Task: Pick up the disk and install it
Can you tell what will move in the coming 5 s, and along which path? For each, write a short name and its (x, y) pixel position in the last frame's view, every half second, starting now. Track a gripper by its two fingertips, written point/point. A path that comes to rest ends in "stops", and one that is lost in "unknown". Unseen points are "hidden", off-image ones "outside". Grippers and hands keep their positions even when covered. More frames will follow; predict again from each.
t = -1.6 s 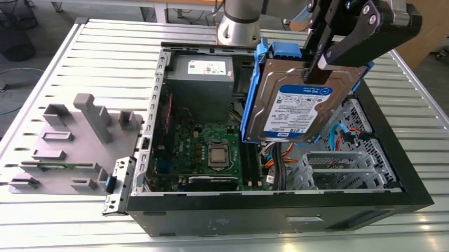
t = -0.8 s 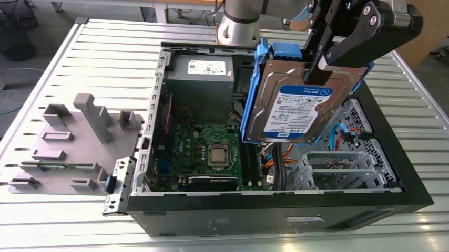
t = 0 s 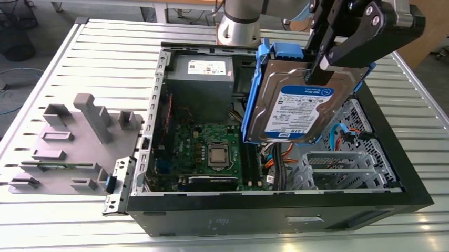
hard disk in blue caddy: (301, 98) (308, 98) (315, 99) (323, 99) (330, 100) (335, 100) (339, 102) (340, 104) (347, 107) (355, 109) (363, 112)
gripper: (307, 64)/(312, 81) (318, 65)/(323, 82) (328, 66)/(333, 82) (331, 66)/(337, 82) (339, 67)/(345, 83) (348, 67)/(355, 83) (349, 67)/(356, 83) (351, 70)/(358, 87) (354, 75)/(362, 93) (357, 77)/(364, 95) (375, 79)/(384, 96)

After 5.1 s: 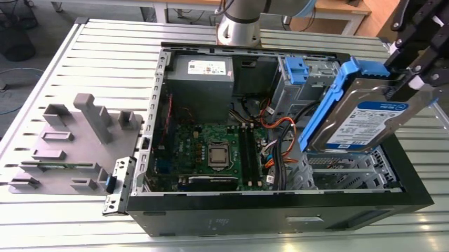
hard disk in blue caddy: (366, 112) (377, 112) (381, 113) (380, 114) (378, 116) (376, 119) (374, 121) (372, 123) (371, 125) stops
gripper: (382, 79)/(391, 96) (396, 80)/(406, 97) (402, 80)/(412, 97) (400, 82)/(410, 99) (395, 88)/(404, 105) (390, 93)/(399, 109) (389, 94)/(398, 111) (390, 96)/(398, 112) (391, 97)/(400, 114) (389, 100)/(397, 116) (388, 100)/(397, 117)

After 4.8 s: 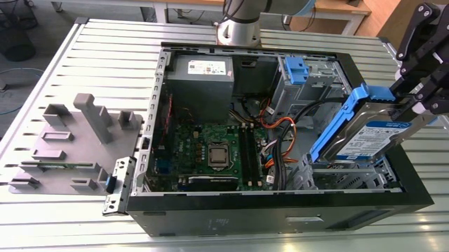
hard disk in blue caddy: (370, 127) (370, 127) (370, 127) (370, 127) (370, 128) (369, 128) (368, 130) (367, 131) (366, 132) (364, 133) (362, 136)
gripper: (388, 100)/(397, 117) (388, 100)/(397, 117) (388, 101)/(396, 117) (388, 101)/(396, 117) (388, 101)/(396, 117) (387, 102)/(395, 118) (386, 102)/(395, 118) (385, 103)/(393, 119) (383, 105)/(391, 121) (380, 108)/(388, 124) (376, 112)/(384, 128)

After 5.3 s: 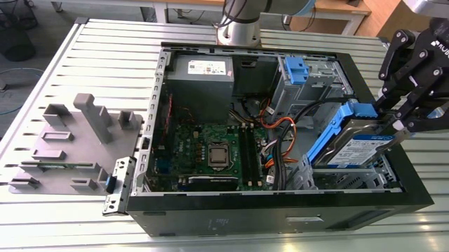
hard disk in blue caddy: (360, 138) (357, 141) (355, 143) (354, 144) (352, 145) (351, 147) (349, 149) (347, 151) (345, 152) (345, 152) (331, 169)
gripper: (374, 114)/(381, 130) (370, 118)/(377, 134) (366, 122)/(373, 138) (362, 126)/(369, 141) (362, 126)/(368, 141) (359, 129)/(366, 144) (356, 132)/(362, 147) (353, 136)/(359, 150) (351, 138)/(357, 152) stops

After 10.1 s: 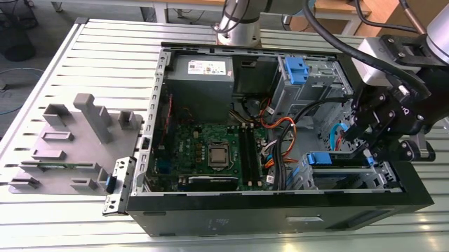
gripper: (348, 138)/(355, 156) (350, 136)/(357, 154) (351, 135)/(358, 154) (350, 134)/(358, 152) (350, 132)/(357, 150) stops

